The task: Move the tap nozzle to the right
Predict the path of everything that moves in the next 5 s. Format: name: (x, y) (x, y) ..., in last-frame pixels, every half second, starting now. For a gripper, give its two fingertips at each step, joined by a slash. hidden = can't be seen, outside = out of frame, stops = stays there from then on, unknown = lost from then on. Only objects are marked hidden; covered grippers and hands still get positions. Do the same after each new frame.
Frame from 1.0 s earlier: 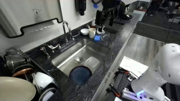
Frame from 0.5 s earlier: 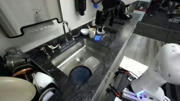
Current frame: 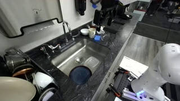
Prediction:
gripper: (108, 25)/(98, 30) (94, 30)/(84, 34) (83, 34)/(72, 37) (82, 35)/(72, 38) (80, 30)/(70, 34) (77, 30)/(68, 34) (75, 28)/(66, 31) (75, 28)/(66, 31) (74, 26)/(66, 29) (75, 25)/(67, 28) (81, 23)/(74, 26)

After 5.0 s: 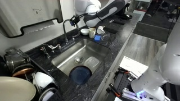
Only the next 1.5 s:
gripper: (81, 23)/(74, 26) (83, 23)/(76, 26) (83, 30)/(77, 33) (94, 27)/(89, 30)

